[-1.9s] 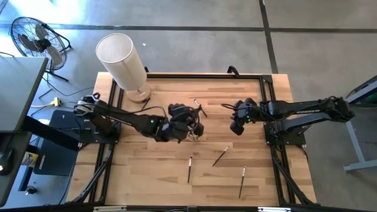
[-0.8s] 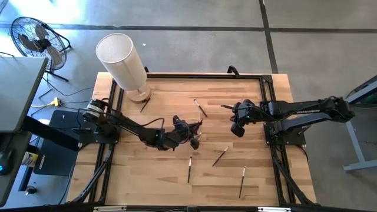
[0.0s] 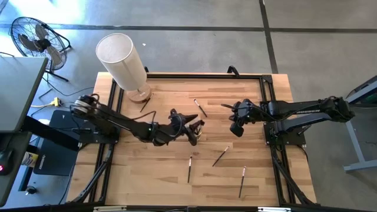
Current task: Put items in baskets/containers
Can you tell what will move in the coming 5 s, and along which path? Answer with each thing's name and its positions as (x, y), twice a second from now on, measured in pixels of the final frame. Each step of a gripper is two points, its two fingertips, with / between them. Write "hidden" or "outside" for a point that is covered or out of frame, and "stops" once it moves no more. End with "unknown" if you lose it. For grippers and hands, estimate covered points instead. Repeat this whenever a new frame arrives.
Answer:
black paintbrush: (242, 182) (242, 182) (242, 182) (242, 182) (242, 182) (242, 182) (237, 179) (230, 165) (213, 136) (201, 118) (199, 122)
robot's left gripper: (198, 115)/(202, 120) (193, 138)/(193, 139) (169, 151)/(169, 151) (151, 144)/(151, 144) (150, 143)/(150, 143) (151, 143)/(151, 143) (151, 143)/(151, 143) (155, 139)/(155, 139) (156, 135)/(156, 135) (159, 127)/(159, 127) (159, 126)/(159, 126)
robot's right gripper: (229, 119)/(229, 118) (229, 120)/(229, 120) (231, 131)/(231, 131) (242, 159)/(242, 159) (243, 167)/(247, 167) (243, 168)/(247, 168) (240, 165)/(240, 165) (230, 151)/(230, 151) (217, 117)/(217, 117) (196, 113)/(196, 113) (194, 123)/(193, 123)

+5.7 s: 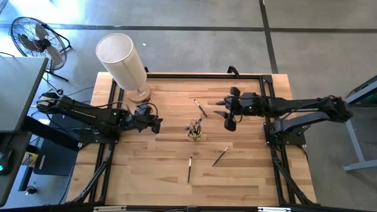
black paintbrush: (147, 103) hidden hidden hidden hidden hidden hidden hidden hidden (156, 125) (156, 125)
robot's left gripper: (159, 116)/(163, 119) (144, 117)/(149, 119) (140, 108)/(145, 110) (141, 109)/(146, 112) (144, 113)/(146, 114) (147, 120)/(147, 121) (152, 134)/(152, 134) (151, 133)/(153, 134) (154, 120)/(157, 122) (157, 112)/(160, 113) (159, 114)/(162, 115)
robot's right gripper: (214, 112)/(215, 105) (221, 106)/(223, 100) (222, 100)/(225, 95) stops

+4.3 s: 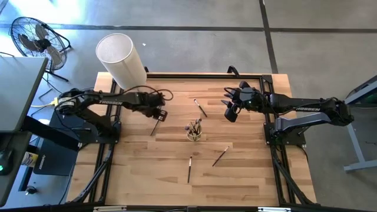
black paintbrush: (156, 125) (156, 125) (156, 125) (160, 123) (177, 116) (193, 116) (196, 122) (196, 127) stops
robot's left gripper: (155, 114)/(158, 115) (159, 114)/(163, 115) (159, 114)/(161, 115) (166, 113)/(166, 113) (179, 103)/(179, 103) (199, 103)/(199, 103) (198, 113)/(198, 113) (199, 121)/(200, 123) (188, 107)/(192, 113) (168, 116)/(168, 117) (163, 126)/(163, 126)
robot's right gripper: (221, 101)/(224, 96) (222, 100)/(224, 95) (222, 100)/(224, 95) (221, 101)/(224, 96) (225, 103)/(228, 98) (226, 106)/(228, 101) (228, 106)/(230, 101) (228, 105)/(230, 100) (227, 104)/(229, 99) (210, 100)/(212, 96) (196, 93)/(199, 89)

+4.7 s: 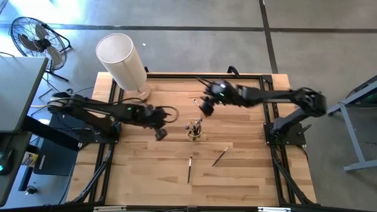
black paintbrush: (200, 108) (200, 108) (200, 108) (200, 108) (203, 107) (208, 102) (214, 108) (200, 121) (194, 126) (193, 130) (193, 130)
robot's left gripper: (166, 123)/(166, 124) (160, 126)/(160, 126) (157, 128)/(157, 128) (155, 129)/(155, 129) (154, 130)/(154, 130) (156, 130)/(156, 130) (163, 129)/(163, 129) (165, 128)/(165, 128) (165, 128)/(165, 128) (167, 125)/(167, 127) (169, 113)/(172, 119)
robot's right gripper: (201, 97)/(204, 93) (195, 94)/(198, 91) (194, 100)/(197, 97) (195, 101)/(197, 99) (199, 100)/(199, 100) (200, 92)/(200, 92) (213, 97)/(213, 97) (201, 112)/(201, 112) (193, 123)/(193, 122) (195, 124)/(196, 120) (219, 119)/(222, 116)

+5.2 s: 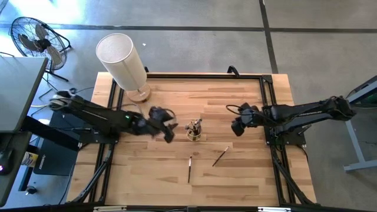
black paintbrush: (190, 169) (190, 169) (190, 169) (190, 169) (189, 169) (189, 166) (193, 149) (199, 130) (198, 120) (195, 123) (194, 127)
robot's left gripper: (174, 118)/(178, 124) (186, 143)/(193, 145) (186, 156)/(193, 157) (188, 155)/(195, 157) (190, 155)/(190, 155) (190, 152)/(190, 152) (196, 124)/(196, 124) (212, 111)/(212, 111) (210, 108)/(210, 108) (194, 117)/(194, 117) (196, 121)/(196, 122)
robot's right gripper: (232, 122)/(234, 120) (238, 125)/(239, 122) (238, 128)/(240, 125) (238, 128)/(240, 125) (238, 128)/(239, 125) (238, 128)/(239, 125) (237, 127)/(239, 124) (233, 126)/(235, 123) (229, 121)/(231, 119) (226, 117)/(228, 115) (225, 115)/(227, 114)

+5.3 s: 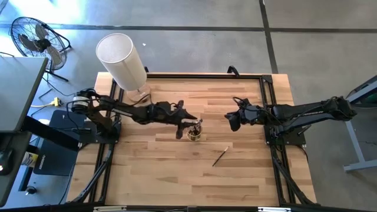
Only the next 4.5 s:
black paintbrush: (221, 156) (221, 156) (221, 156) (221, 156) (221, 156) (221, 156) (224, 156) (228, 156) (224, 149) hidden
robot's left gripper: (197, 119)/(197, 124) (198, 120)/(199, 125) (178, 137)/(180, 140) (160, 143)/(160, 143) (146, 137)/(146, 137) (145, 137)/(145, 137) (144, 137)/(144, 137) (144, 136)/(144, 136) (145, 137)/(145, 137) (150, 135)/(150, 135)
robot's right gripper: (225, 116)/(227, 114) (225, 120)/(226, 117) (224, 118)/(226, 116) (220, 120)/(220, 120) (226, 132)/(226, 132) (228, 144)/(232, 145) (228, 146)/(231, 147) (228, 145)/(228, 145) (220, 135)/(220, 135) (215, 118)/(215, 118)

